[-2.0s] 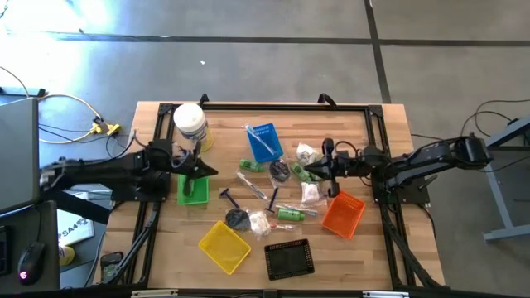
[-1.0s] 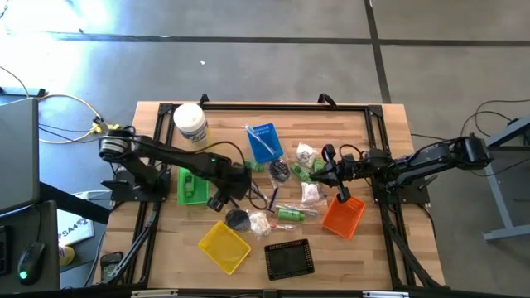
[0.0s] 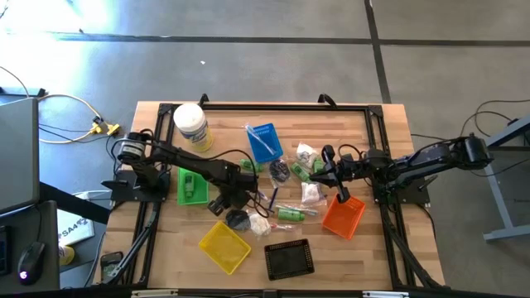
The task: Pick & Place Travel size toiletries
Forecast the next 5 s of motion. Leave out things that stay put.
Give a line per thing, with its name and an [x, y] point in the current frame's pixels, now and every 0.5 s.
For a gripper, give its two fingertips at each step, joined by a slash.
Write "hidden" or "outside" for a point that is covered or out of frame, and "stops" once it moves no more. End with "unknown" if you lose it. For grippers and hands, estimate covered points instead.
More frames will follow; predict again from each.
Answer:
robot's left gripper: [236, 200]/[230, 206] [231, 200]/[229, 202] [234, 195]/[233, 196] [222, 200]/[222, 201] [212, 195]/[211, 196] [219, 201]/[218, 202] [226, 222]/[225, 223] [226, 253]/[225, 254] [231, 245]/[230, 246] stops

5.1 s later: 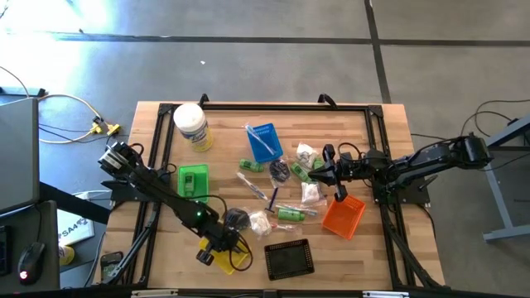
robot's left gripper: [229, 246]/[227, 248] [228, 247]/[225, 251] [224, 244]/[218, 251] [223, 203]/[223, 204] [204, 143]/[204, 143] [207, 154]/[207, 154] [209, 157]/[209, 157] [209, 154]/[209, 154] stops
robot's right gripper: [308, 174]/[308, 174] [308, 174]/[308, 174] [308, 174]/[308, 174] [309, 177]/[309, 177] [309, 177]/[309, 177] [307, 172]/[307, 172] [306, 169]/[306, 169] [306, 161]/[306, 161] [302, 159]/[302, 159] [294, 160]/[295, 158] [284, 177]/[283, 167]

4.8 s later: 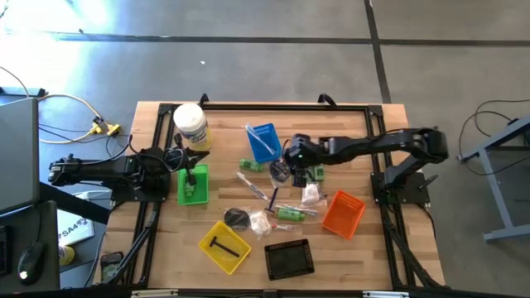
black item in clear bag: [279, 171] [279, 171] [278, 172] [276, 173] [273, 173] [282, 197] [290, 221] [294, 240] [291, 250] [288, 261] [286, 258]
robot's right gripper: [284, 168]/[285, 161] [284, 183]/[283, 172] [284, 184]/[283, 173] [283, 183]/[282, 180] [280, 180]/[280, 180] [295, 198]/[295, 198] [308, 219]/[308, 219] [301, 247]/[301, 247] [301, 259]/[300, 259] [300, 266]/[300, 266] [297, 263]/[297, 263]

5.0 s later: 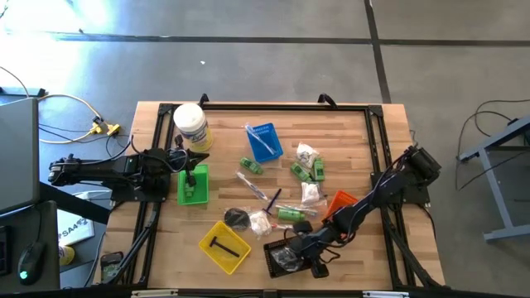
robot's right gripper: [297, 263]/[297, 263] [297, 267]/[294, 260] [309, 231]/[308, 229] [343, 177]/[343, 176] [343, 167]/[343, 167] [336, 168]/[336, 168] [336, 170]/[336, 170] [343, 157]/[343, 157] [338, 153]/[338, 153] [333, 157]/[333, 157] [312, 164]/[312, 164]

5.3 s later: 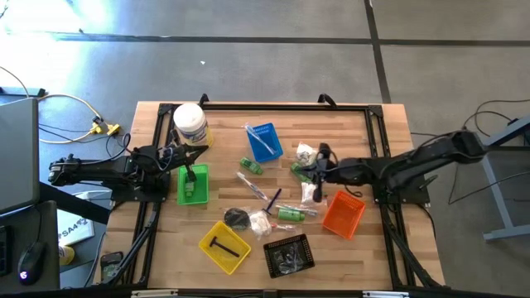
white item in clear bag: [307, 155] [307, 155] [307, 155] [307, 155] [307, 155] [300, 151] [304, 144] [313, 141] [327, 144] [340, 147] [349, 156]
robot's right gripper: [294, 171]/[294, 171] [293, 154]/[293, 154] [305, 153]/[309, 147] [299, 158]/[305, 150] [303, 156]/[308, 148] [297, 149]/[297, 149] [295, 141]/[295, 140] [326, 137]/[326, 137] [352, 141]/[352, 141] stops

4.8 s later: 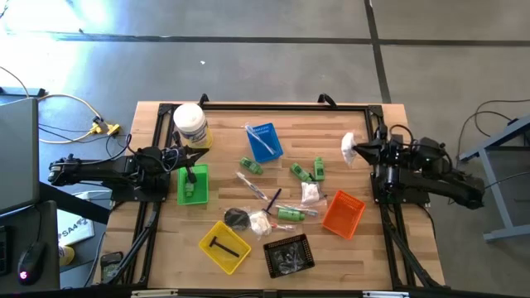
white item in clear bag: [349, 149] [349, 168] [349, 186] [347, 204] [341, 217] [340, 220] stops
robot's right gripper: [353, 146]/[353, 146] [345, 151]/[345, 150] [349, 176]/[348, 176] [347, 201]/[347, 200] [342, 216]/[342, 216] [342, 219]/[342, 215] [335, 210]/[336, 201] [333, 169]/[333, 168] [331, 163]/[331, 163] [327, 162]/[327, 162] [327, 166]/[327, 166]

